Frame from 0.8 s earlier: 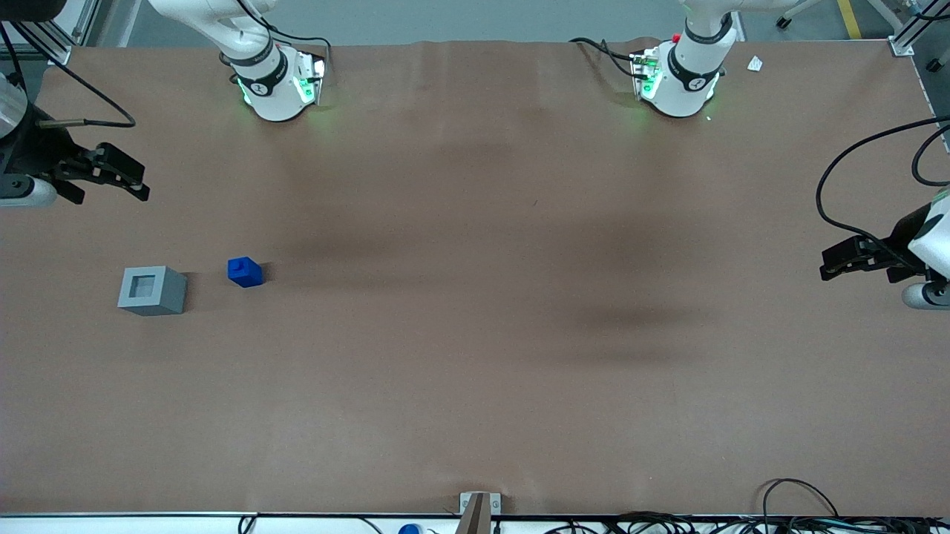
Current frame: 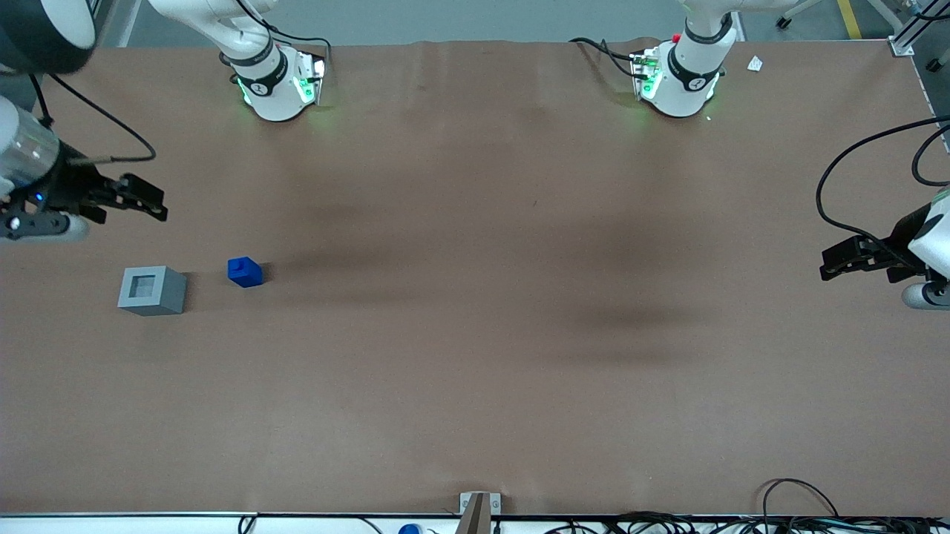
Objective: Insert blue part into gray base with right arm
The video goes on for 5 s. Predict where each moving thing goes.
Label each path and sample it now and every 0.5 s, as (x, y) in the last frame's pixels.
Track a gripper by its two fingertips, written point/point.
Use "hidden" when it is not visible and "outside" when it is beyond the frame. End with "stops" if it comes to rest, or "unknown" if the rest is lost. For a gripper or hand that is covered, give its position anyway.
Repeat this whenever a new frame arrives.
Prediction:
blue part: (245, 271) (245, 271) (245, 271) (245, 271) (244, 273) (244, 274) (207, 275) (158, 276) (144, 279) (136, 282) (131, 285)
left gripper: (163, 220)/(165, 209) (190, 235)/(193, 224) (217, 251)/(221, 239) (244, 266)/(248, 255) (246, 269)/(251, 257) (248, 271)/(252, 259) (211, 273)/(215, 261) (163, 274)/(166, 264) (147, 277)/(150, 267) (139, 281)/(142, 270) (133, 283)/(136, 273)

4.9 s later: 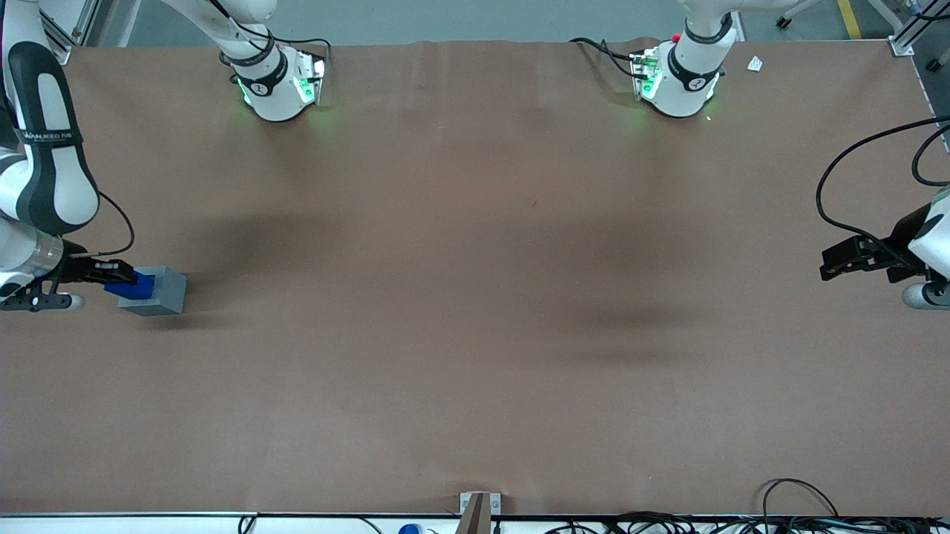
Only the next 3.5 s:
left gripper: (132, 283)/(135, 273) (134, 282)/(137, 272) (136, 281)/(139, 270) (132, 279)/(134, 270) (126, 278)/(128, 269) (126, 273)/(128, 264) (138, 247)/(139, 237) (140, 217)/(141, 206)

